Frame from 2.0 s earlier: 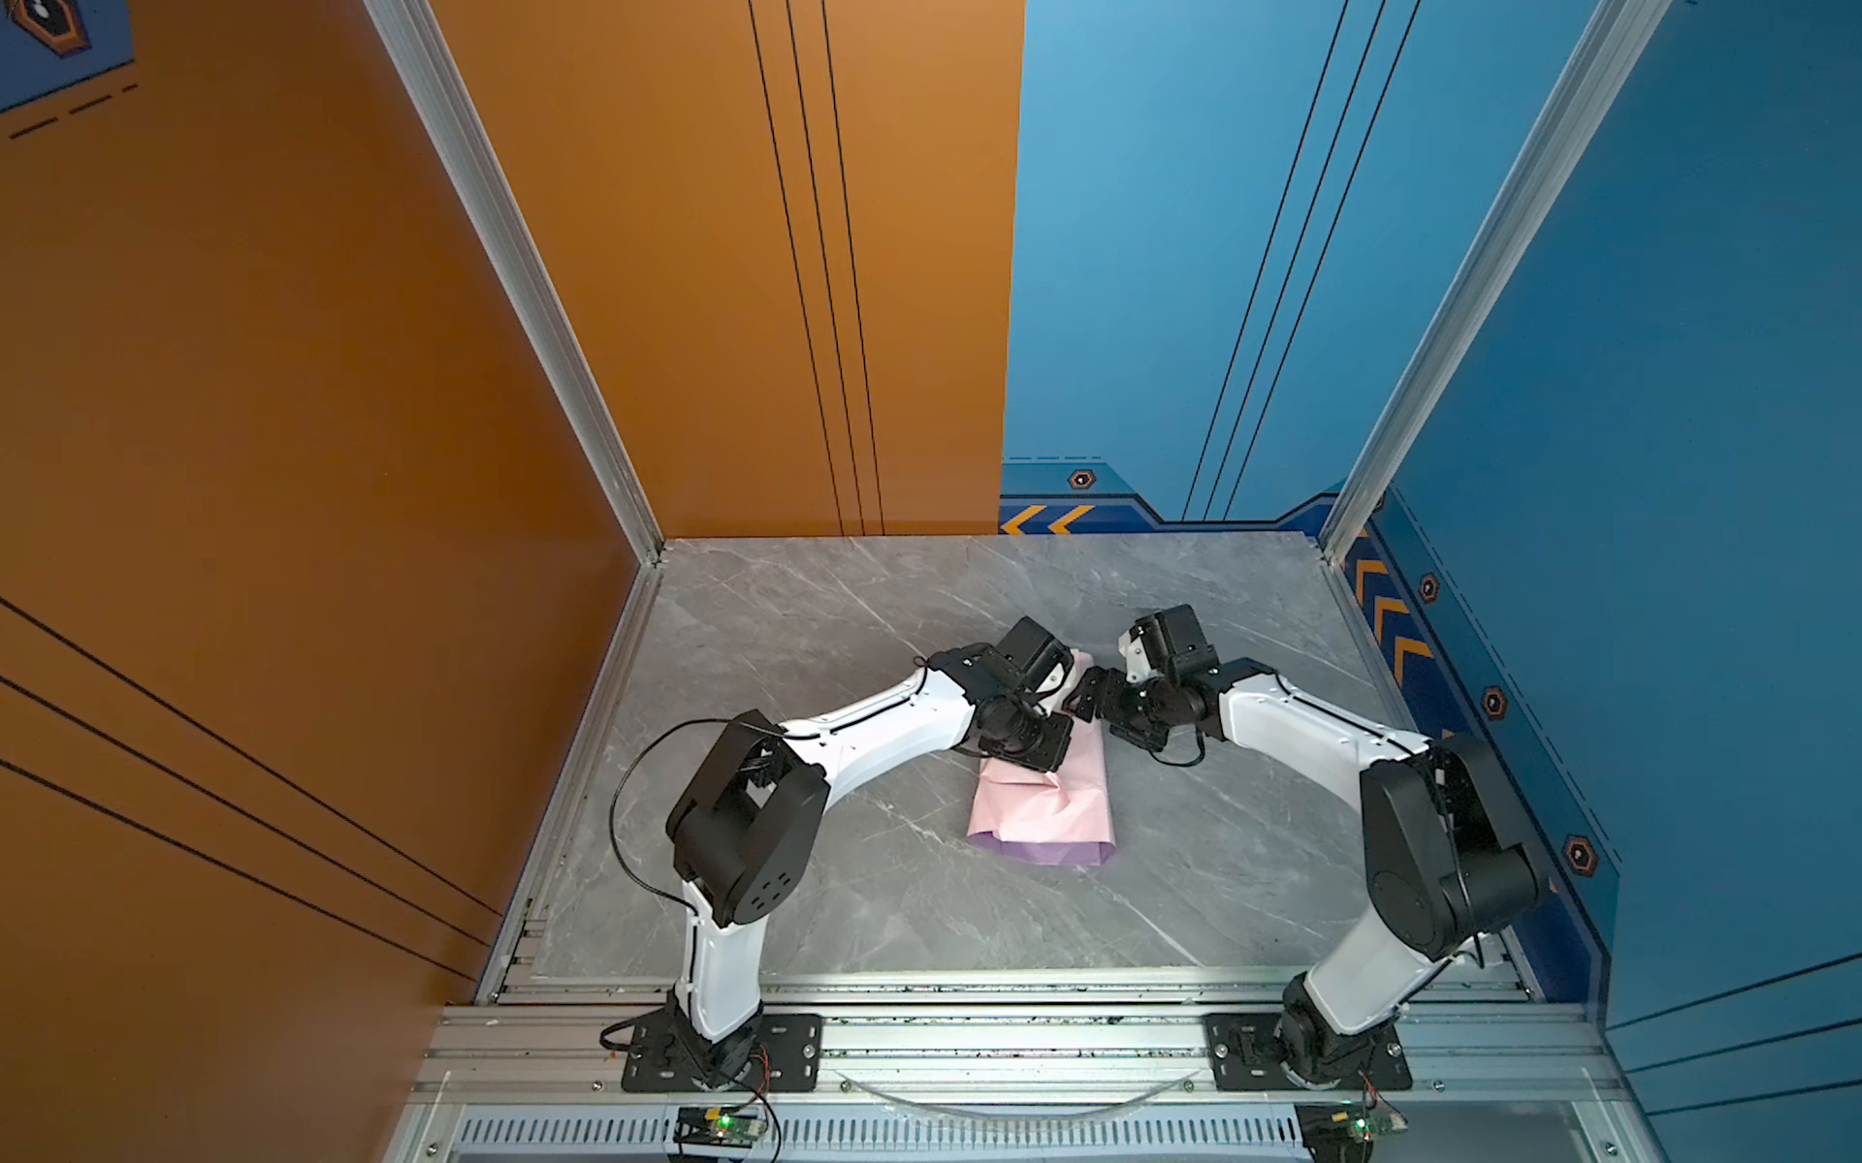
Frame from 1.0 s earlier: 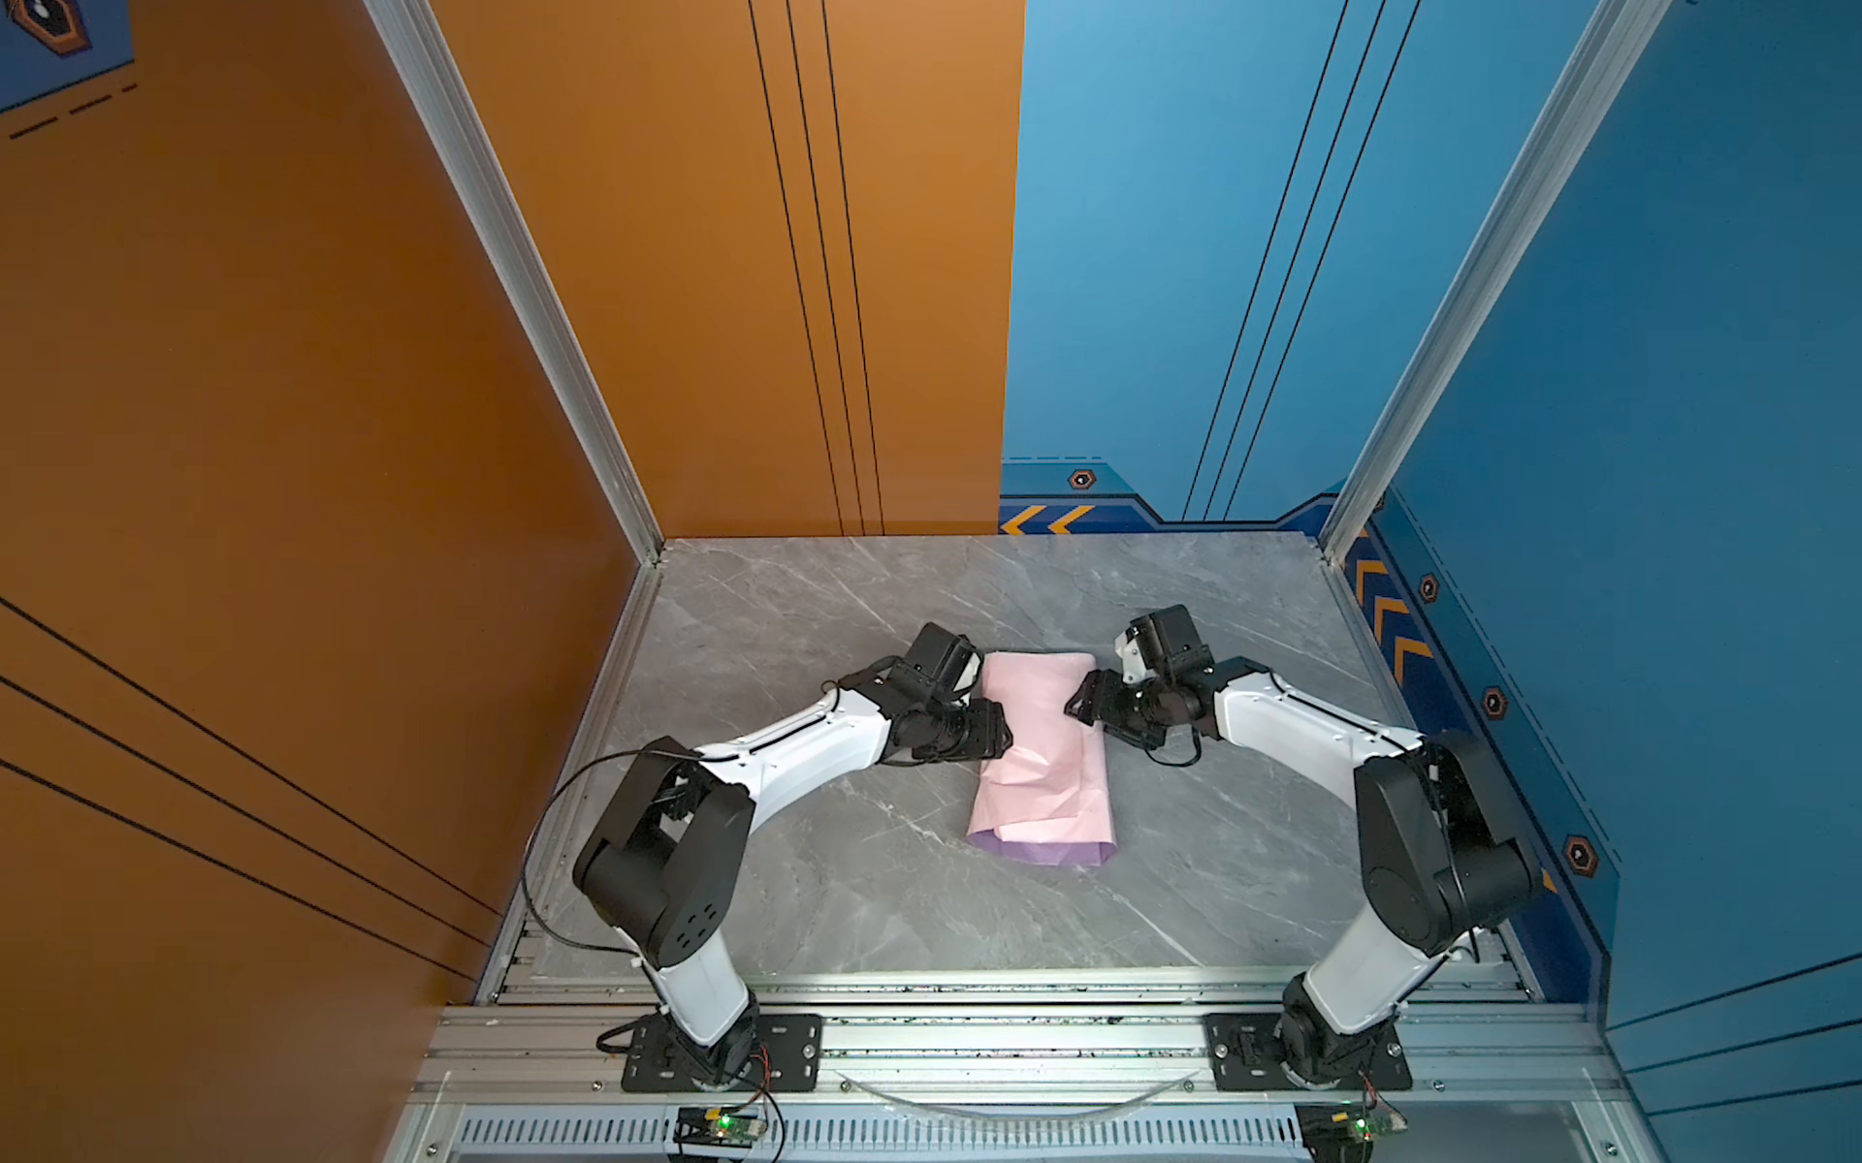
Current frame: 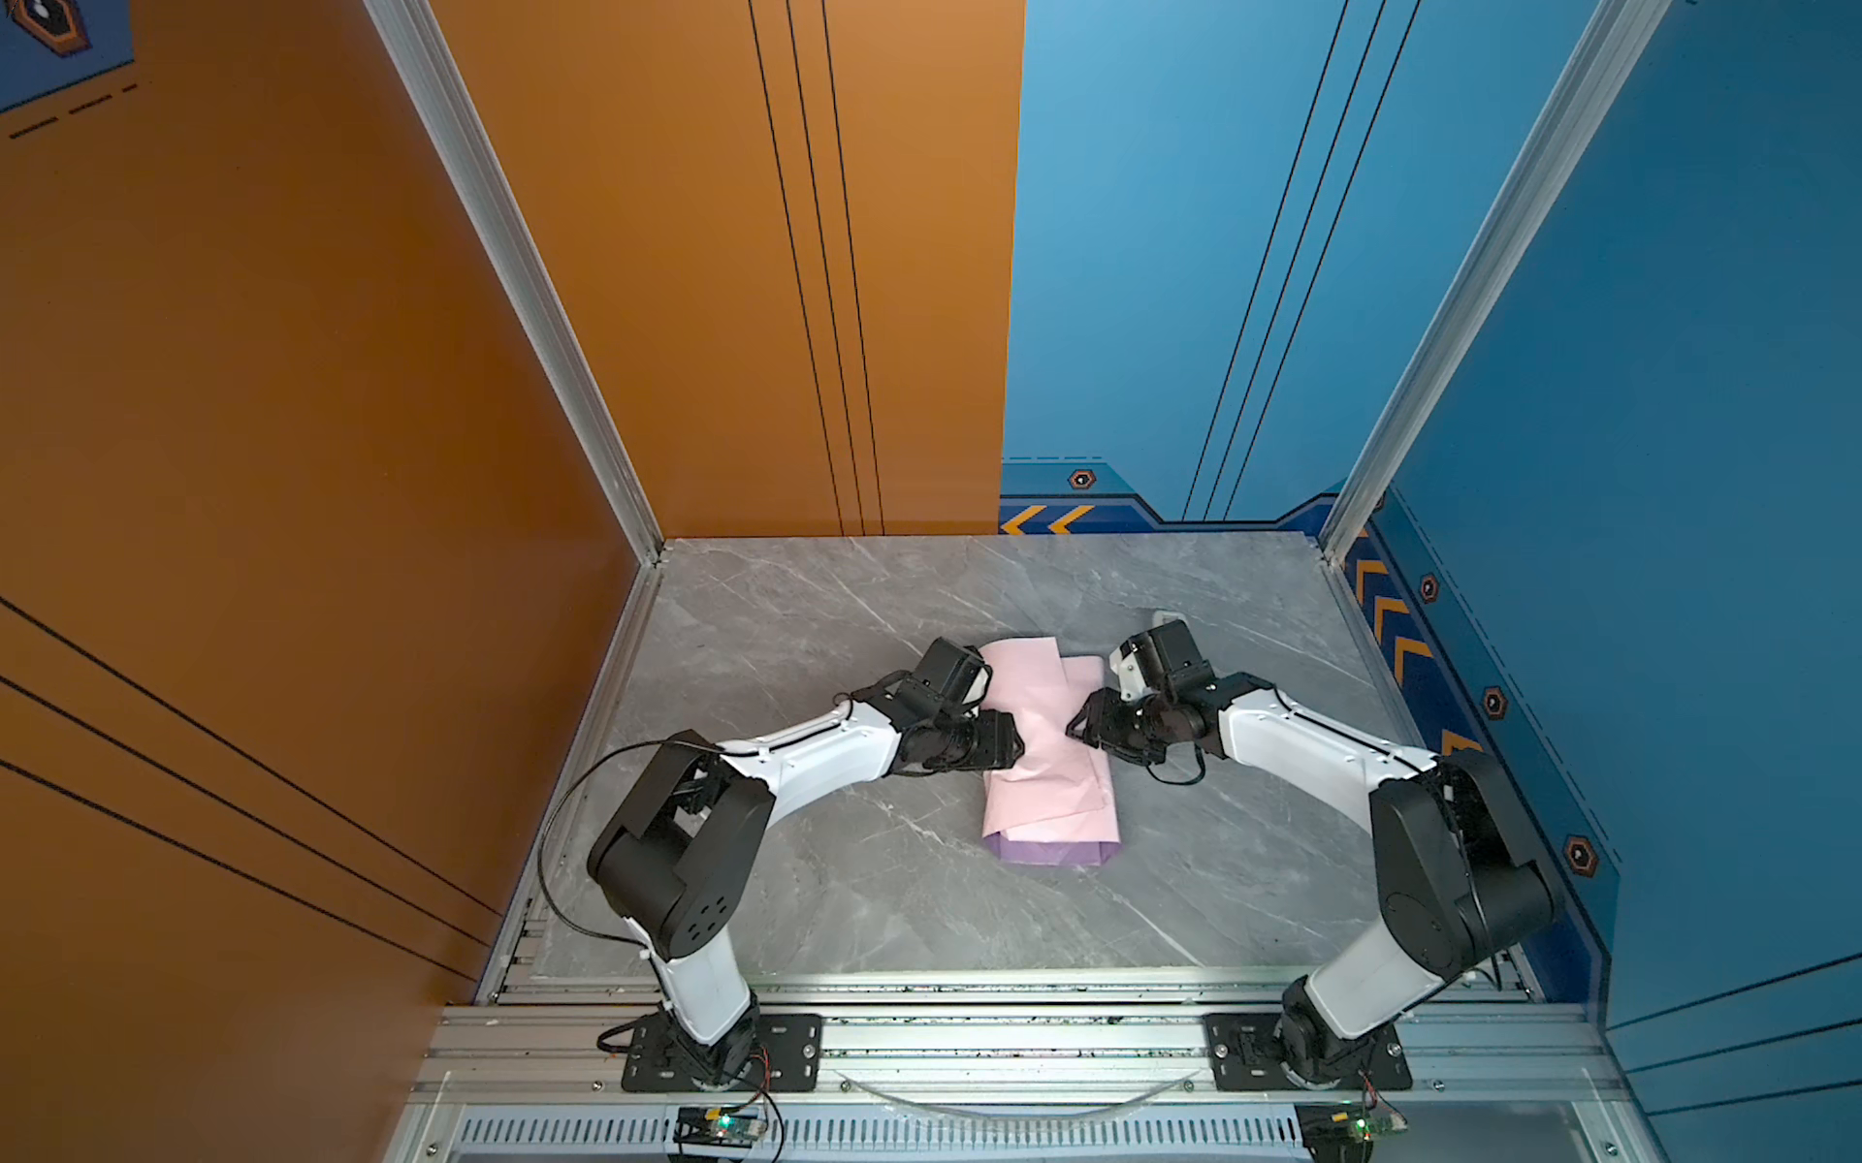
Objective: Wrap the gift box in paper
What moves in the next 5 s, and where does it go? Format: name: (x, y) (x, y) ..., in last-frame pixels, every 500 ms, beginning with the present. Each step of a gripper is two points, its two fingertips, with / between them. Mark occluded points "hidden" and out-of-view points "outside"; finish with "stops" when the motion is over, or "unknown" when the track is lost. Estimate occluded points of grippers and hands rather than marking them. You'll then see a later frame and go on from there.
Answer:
robot's left gripper: (979, 750)/(1020, 748) (980, 742)/(1022, 738) (991, 776)/(1013, 772) (964, 802)/(999, 794) (967, 748)/(1005, 735) (997, 713)/(1015, 707) (992, 780)/(1022, 774) (994, 825)/(995, 825) (989, 833)/(989, 833) (958, 804)/(993, 800) (975, 752)/(1004, 743)

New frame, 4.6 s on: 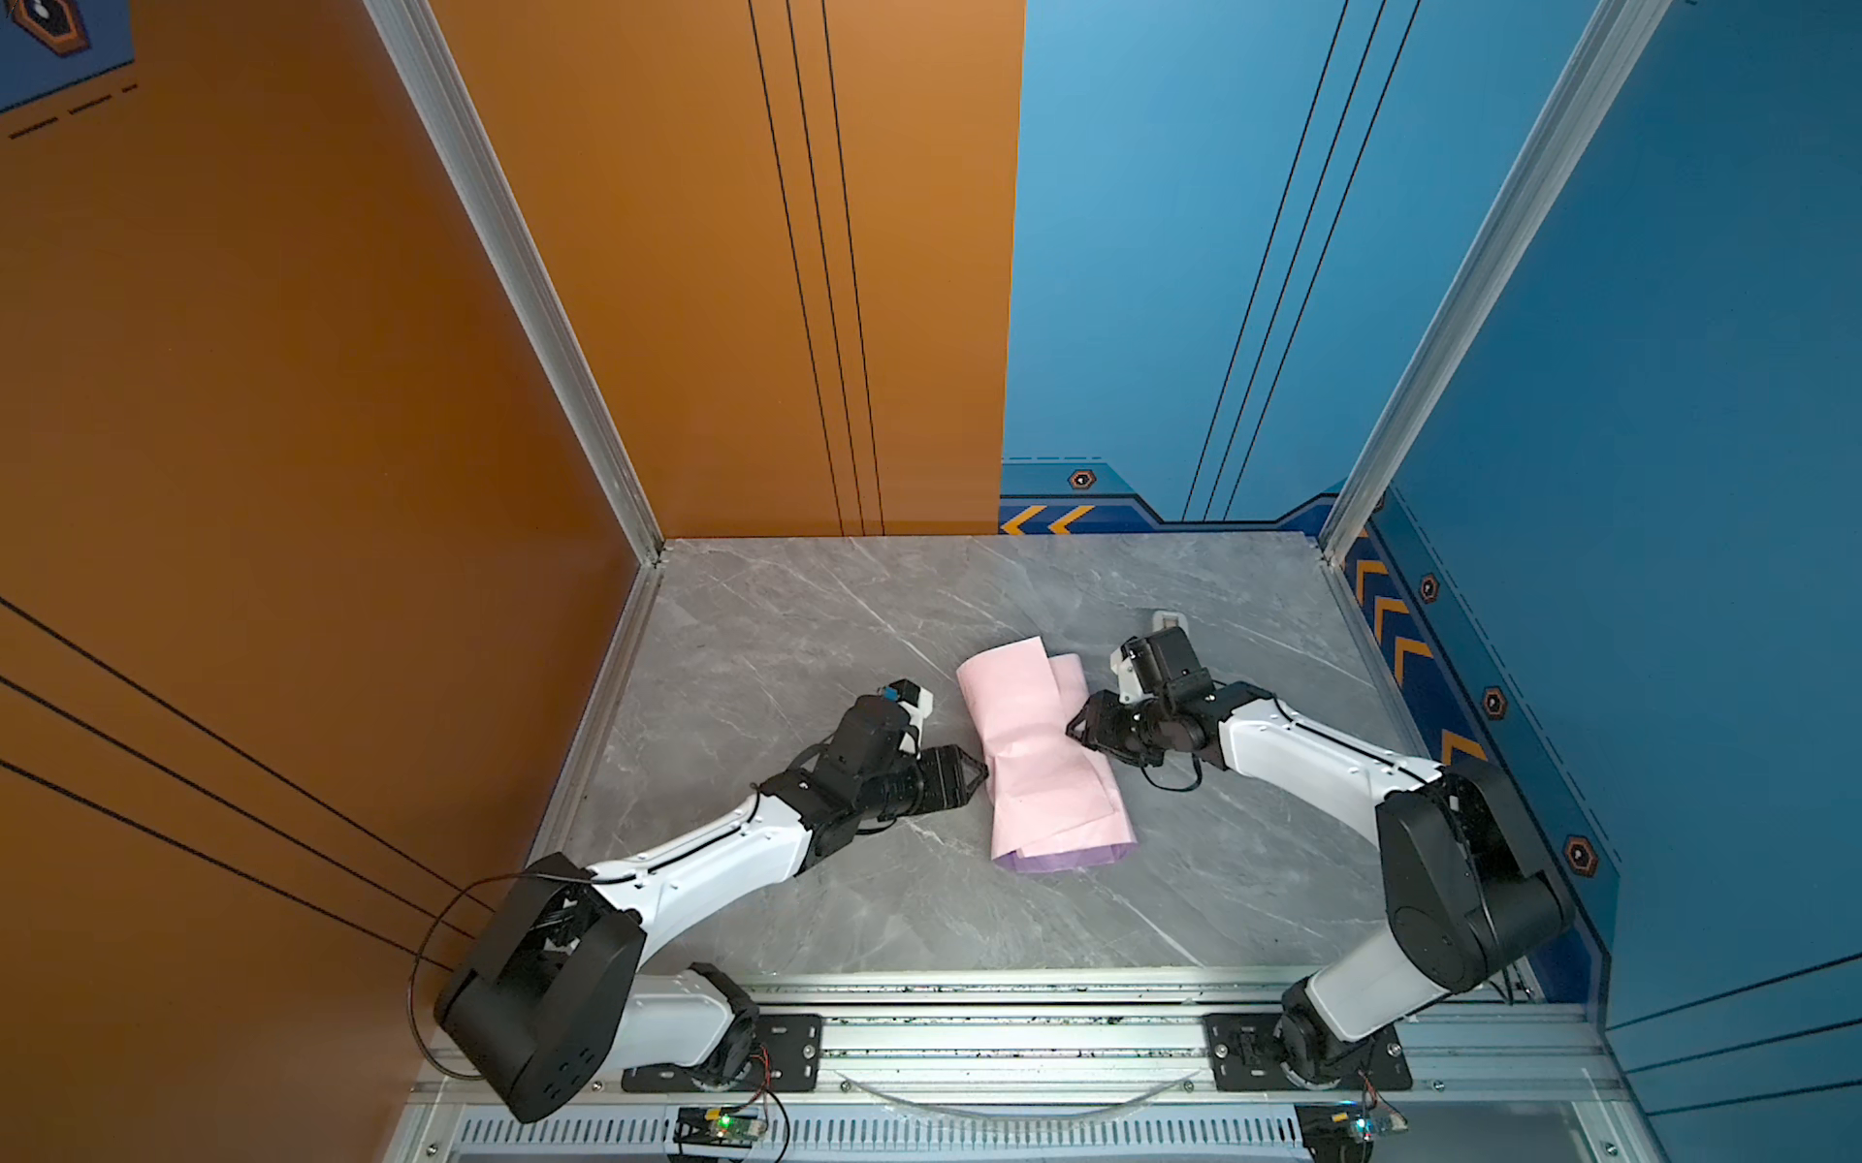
pink and purple wrapping paper: (1044, 756) (1044, 754) (1046, 754) (1047, 754) (1049, 753) (1050, 754) (1050, 755) (1050, 756) (1050, 764) (1017, 767) (1003, 769)
robot's left gripper: (951, 778)/(987, 771) (978, 753)/(1001, 746) (966, 754)/(993, 745) (965, 750)/(995, 741) (973, 751)/(995, 744) (965, 745)/(993, 736) (972, 739)/(1002, 730) (919, 716)/(962, 698) (959, 673)/(1020, 656) (905, 746)/(951, 731) (892, 797)/(912, 789)
robot's right gripper: (1069, 731)/(1095, 741) (1064, 727)/(1101, 742) (1078, 727)/(1116, 744) (1077, 717)/(1119, 735) (1085, 714)/(1126, 733) (1075, 720)/(1119, 739) (1089, 717)/(1132, 735) (1075, 734)/(1118, 750) stops

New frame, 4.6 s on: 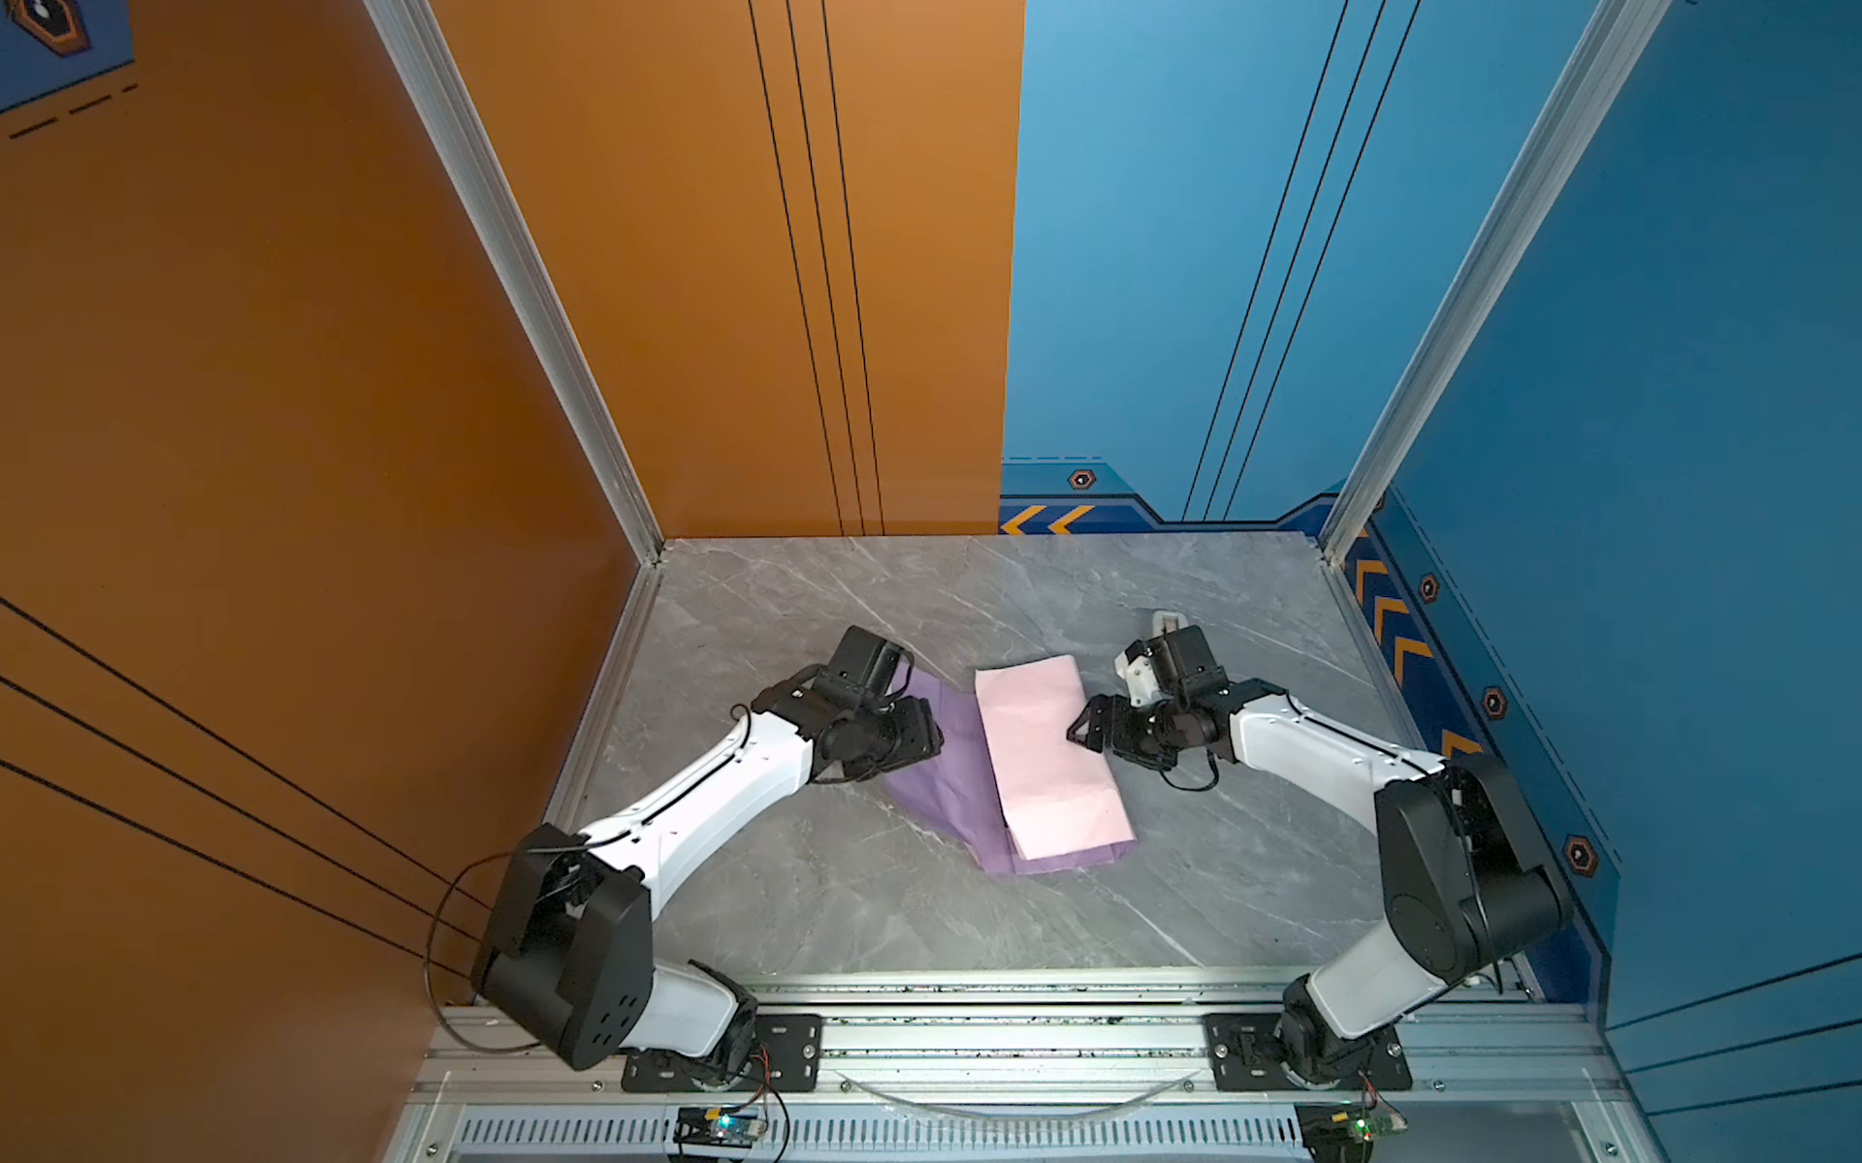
pink and purple wrapping paper: (1012, 768) (1001, 769) (991, 770) (993, 770) (1026, 769) (1053, 764) stops
robot's left gripper: (899, 754)/(940, 740) (885, 802)/(913, 790) (870, 834)/(906, 819) (877, 849)/(877, 849) (952, 790)/(952, 790) (1057, 797)/(1057, 797) (1082, 807)/(1082, 807) (1085, 817)/(1085, 817) (1083, 811)/(1095, 822) (1000, 739)/(1039, 748) (970, 755)/(1008, 749)

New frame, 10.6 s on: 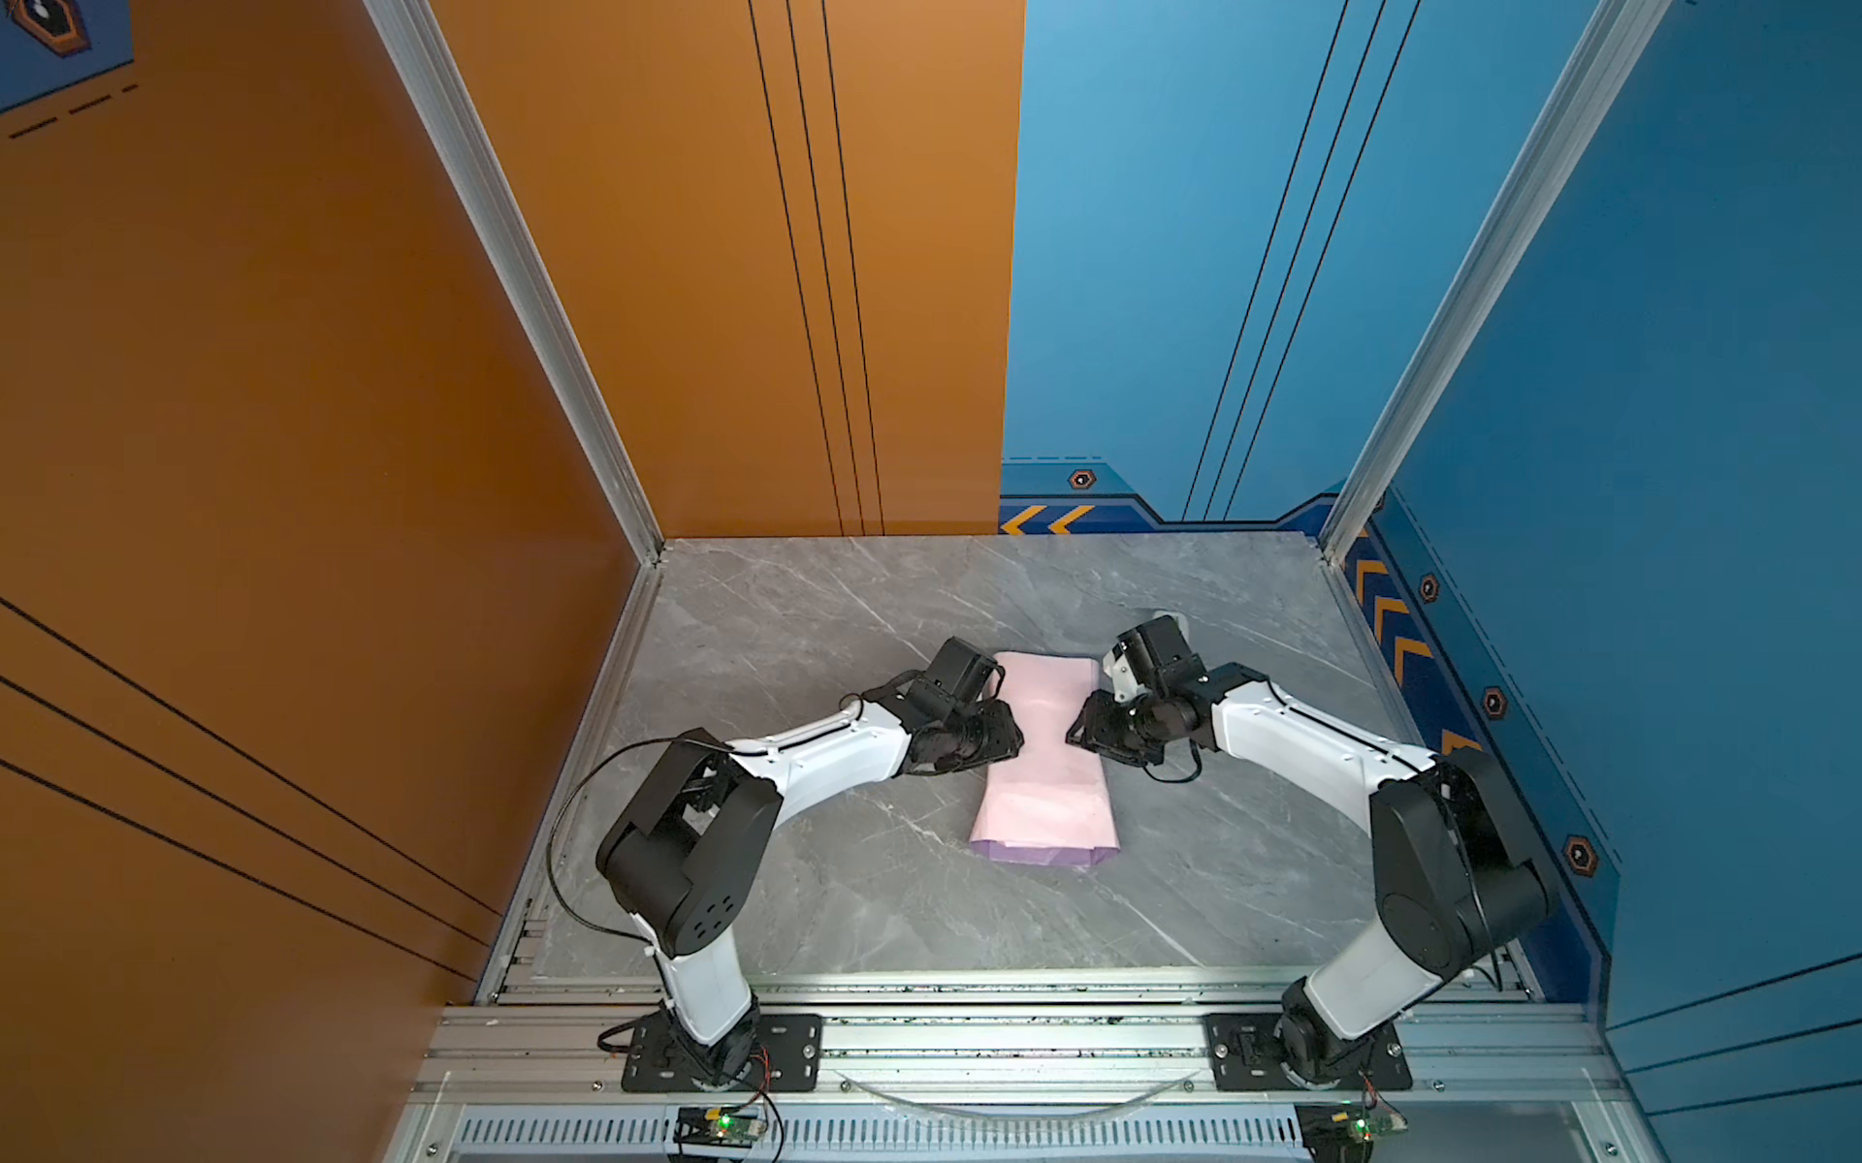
pink and purple wrapping paper: (1044, 765) (1033, 753) (1021, 741) stops
robot's left gripper: (990, 746)/(1020, 739) (957, 718)/(989, 709) (989, 672)/(1001, 671) (1007, 697)/(1012, 697) (1007, 697)/(1012, 697) (1008, 698)/(1014, 697) (1009, 697)/(1019, 696) (950, 706)/(980, 694) (959, 750)/(985, 738) (957, 737)/(986, 723) (956, 723)/(982, 711)
robot's right gripper: (1068, 739)/(1092, 747) (1041, 708)/(1059, 714) (1043, 707)/(1058, 713) (1044, 711)/(1084, 725) (1036, 766)/(1075, 776) (1042, 745)/(1094, 759) (1034, 703)/(1066, 712) (1040, 706)/(1061, 714) stops

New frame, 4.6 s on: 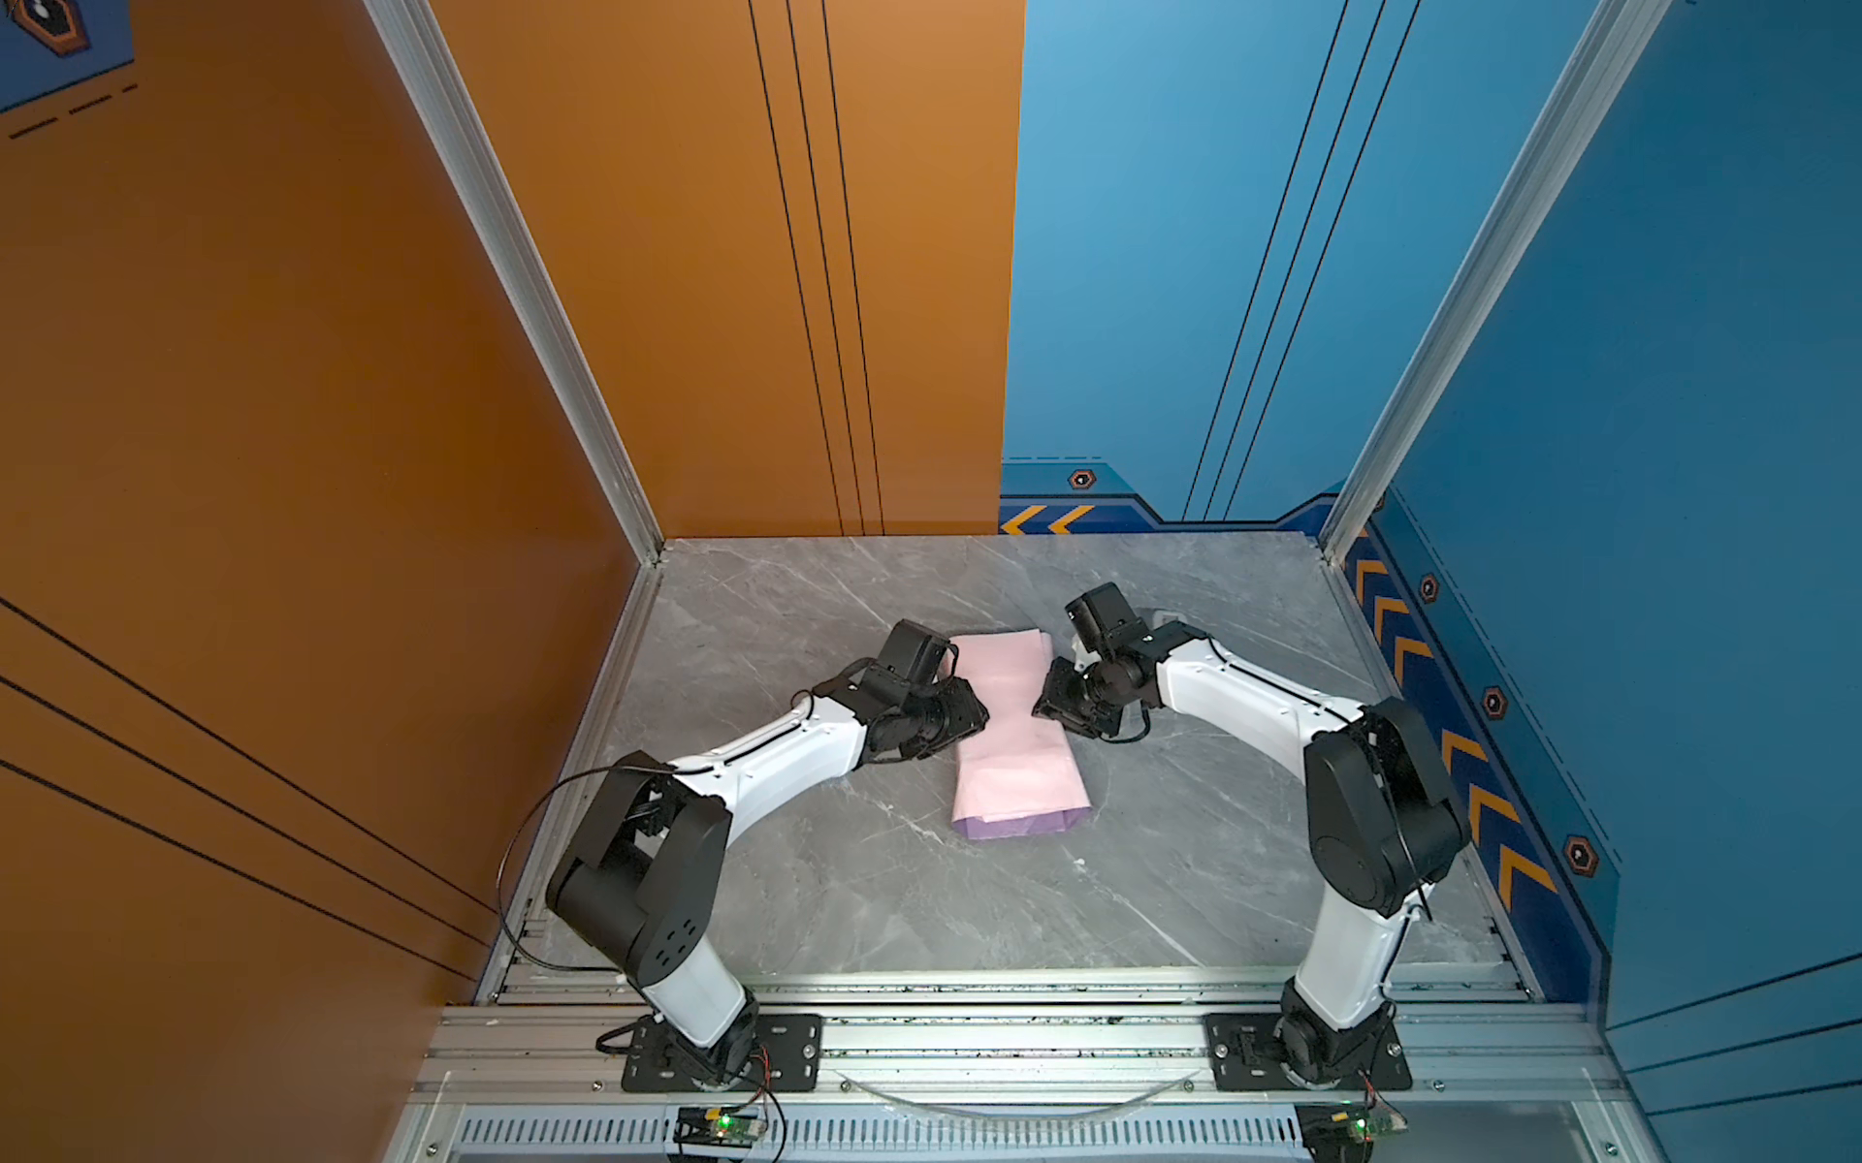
robot's left gripper: (954, 727)/(985, 712) (957, 721)/(982, 710) (958, 718)/(982, 710) (958, 718)/(982, 710) (958, 718)/(982, 709) (970, 671)/(981, 668) (1009, 698)/(1014, 696) stops
robot's right gripper: (1035, 712)/(1056, 722) (1031, 712)/(1055, 724) (1033, 679)/(1070, 696) (1033, 698)/(1061, 708) (1033, 713)/(1059, 722) (1040, 720)/(1059, 727) (1040, 717)/(1063, 725) (1155, 626)/(1182, 642) (1172, 648)/(1193, 662) (1169, 652)/(1188, 665) (1165, 647)/(1177, 657)

